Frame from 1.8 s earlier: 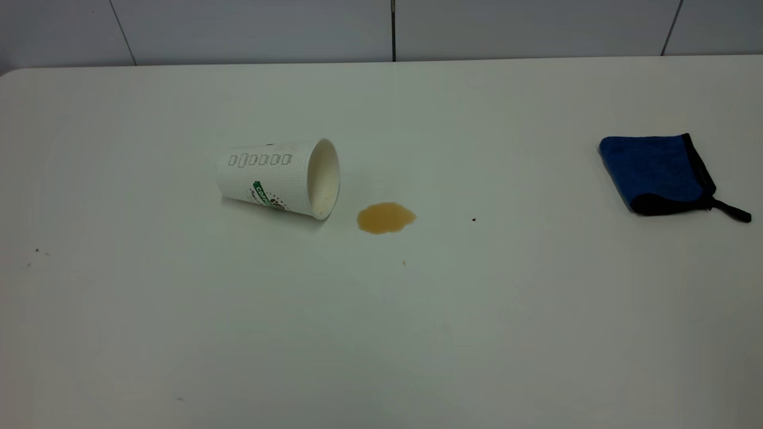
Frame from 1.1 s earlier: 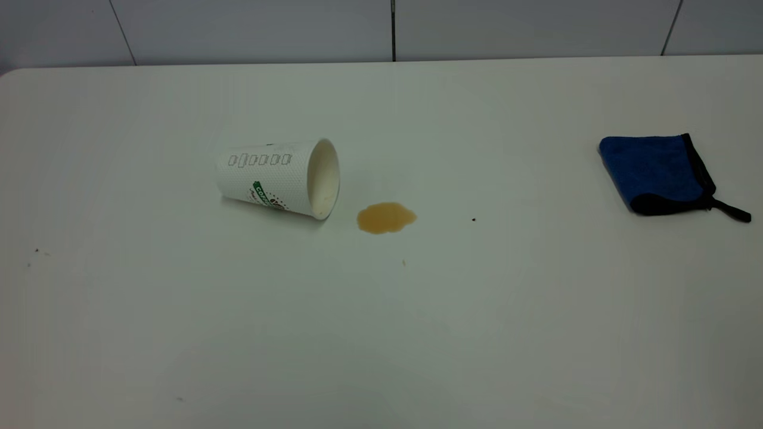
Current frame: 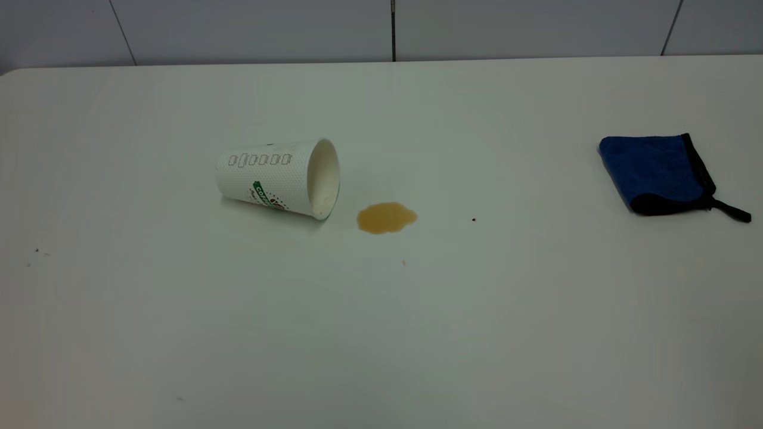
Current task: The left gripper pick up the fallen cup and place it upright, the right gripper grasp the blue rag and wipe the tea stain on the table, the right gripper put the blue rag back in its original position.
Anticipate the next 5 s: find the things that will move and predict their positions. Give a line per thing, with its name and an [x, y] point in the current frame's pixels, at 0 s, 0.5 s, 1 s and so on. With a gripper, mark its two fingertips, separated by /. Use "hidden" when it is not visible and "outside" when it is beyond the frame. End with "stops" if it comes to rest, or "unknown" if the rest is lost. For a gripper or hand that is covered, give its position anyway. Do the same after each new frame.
white paper cup: [279, 179] [279, 179] [279, 179] [279, 179] [279, 179] [279, 179] [279, 179] [274, 178] [283, 86] [291, 97] [298, 125]
robot's left gripper: outside outside outside outside [219, 18]/[279, 68] [286, 100]/[333, 145] [281, 126]/[318, 170] [288, 136]/[298, 150] [277, 46]/[277, 47] [245, 44]/[246, 44] [281, 109]/[281, 109]

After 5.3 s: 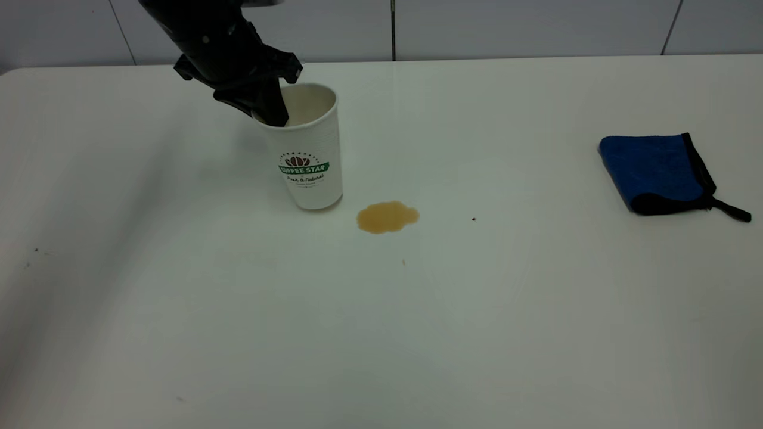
robot's left gripper: [282, 123]/[284, 123] [258, 88]/[304, 89] outside outside outside outside outside outside stops

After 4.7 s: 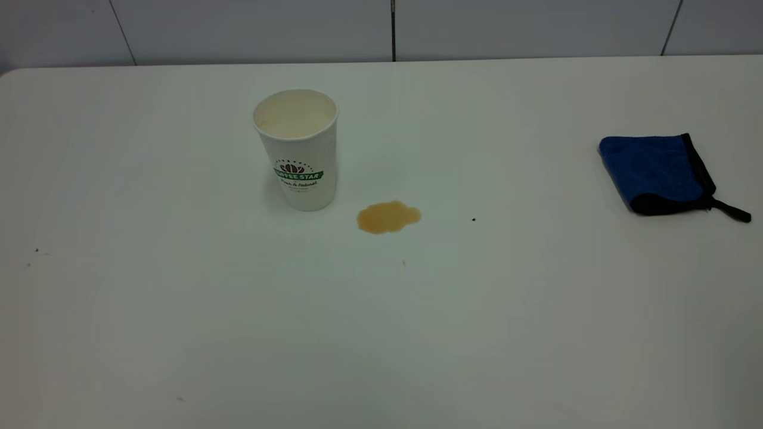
white paper cup: [297, 148] [297, 148] [297, 148] [297, 148] [297, 148] [297, 148] [297, 148] [297, 148] [297, 148] [284, 137] [284, 137]
blue rag with black trim: [660, 175] [660, 175] [660, 175] [660, 175] [660, 175] [658, 175] [590, 187] [464, 215] [384, 228] [367, 215] [426, 186]
robot's right gripper: outside outside outside [672, 107]/[741, 90] [625, 150]/[682, 139] [635, 177]/[680, 172] [632, 182]/[636, 182] [464, 212]/[467, 212] [377, 221]/[381, 220] [361, 208]/[368, 207] [437, 177]/[456, 177]

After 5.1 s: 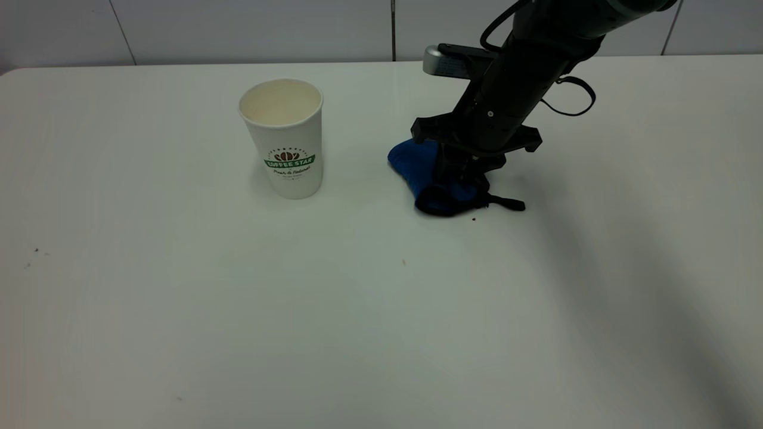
blue rag with black trim: [441, 179] [488, 176] [537, 174] [593, 175] [650, 175] stops
robot's right gripper: [440, 176]/[460, 177] [412, 191]/[432, 192] [561, 169]/[581, 172] [649, 164]/[699, 163] outside outside outside outside outside outside outside

